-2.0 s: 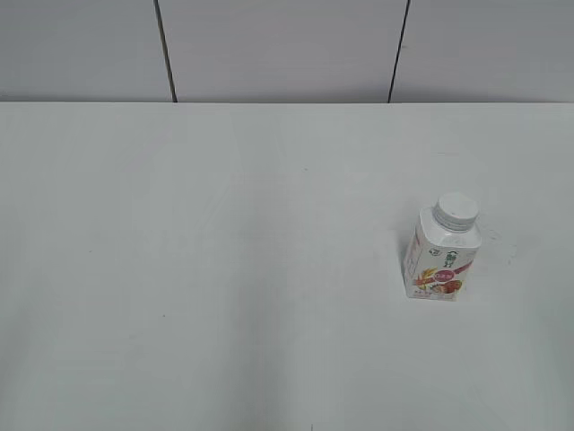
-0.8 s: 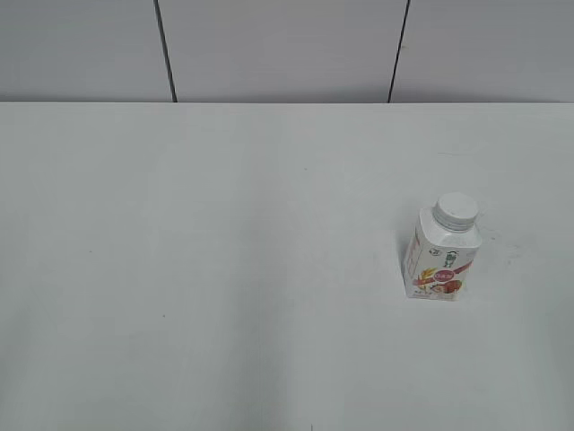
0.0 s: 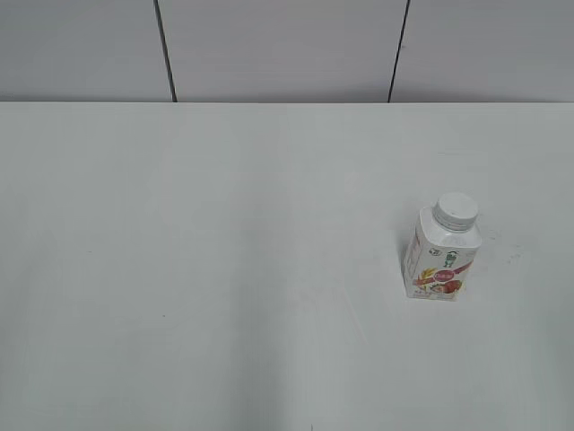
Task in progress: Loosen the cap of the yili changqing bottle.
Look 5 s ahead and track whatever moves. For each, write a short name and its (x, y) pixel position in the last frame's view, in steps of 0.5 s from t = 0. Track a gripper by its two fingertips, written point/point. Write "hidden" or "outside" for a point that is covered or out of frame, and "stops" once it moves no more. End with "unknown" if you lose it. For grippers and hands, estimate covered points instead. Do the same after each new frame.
robot's left gripper: outside outside outside outside (33, 107)/(66, 117) (174, 141)/(187, 162) (274, 166)/(281, 193) (368, 209)/(374, 240) (410, 219)/(421, 251) (423, 224)/(438, 262) (430, 229)/(447, 267)

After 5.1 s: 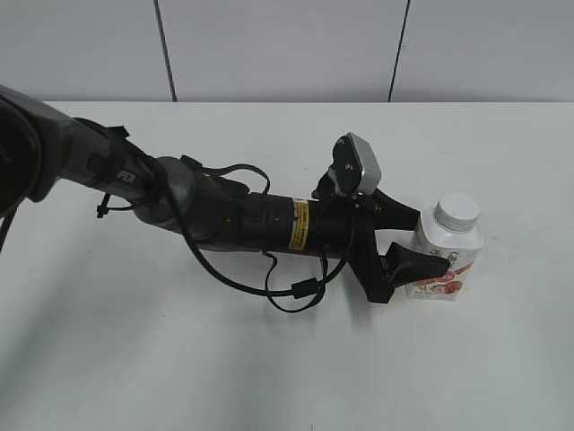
robot's right gripper: outside outside outside outside (505, 196)/(550, 196) (427, 188)/(469, 186) (439, 190)/(489, 184) (438, 201)/(487, 194) (436, 210)/(478, 204) (437, 215)/(471, 209) (452, 223)/(459, 200)

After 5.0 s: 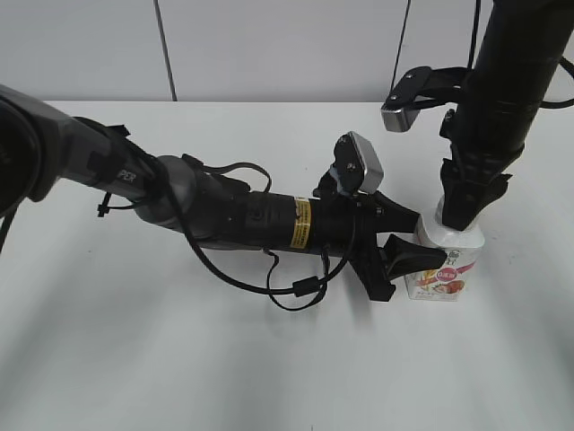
white bottle cap: (457, 211) (482, 187) (507, 163) (562, 173) (543, 198) (520, 224) (507, 239) stops
robot's left gripper: (432, 233)/(444, 259) (431, 233)/(443, 258) (431, 233)/(443, 258) (431, 233)/(443, 258) (432, 233)/(444, 258) (432, 233)/(444, 258) (420, 230)/(436, 270) (375, 228)/(380, 268) (320, 142)/(330, 182) (214, 62)/(239, 91) (124, 93)/(159, 117)
robot's right gripper: (453, 223)/(458, 199) (447, 206)/(449, 183) (469, 170)/(497, 157) (547, 171)/outside (505, 226)/(535, 226) (490, 230)/(537, 229) (488, 232)/(535, 232) (498, 212)/(544, 212) (511, 180)/(560, 180) (528, 149)/outside (551, 127)/outside

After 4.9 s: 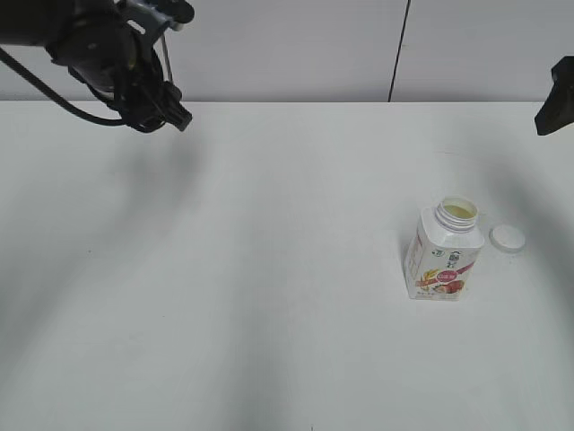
robot's left gripper: (127, 79)/(162, 104) (76, 95)/(116, 115) outside outside outside stops
robot's right gripper: (544, 129)/outside outside outside outside outside outside outside outside outside stops

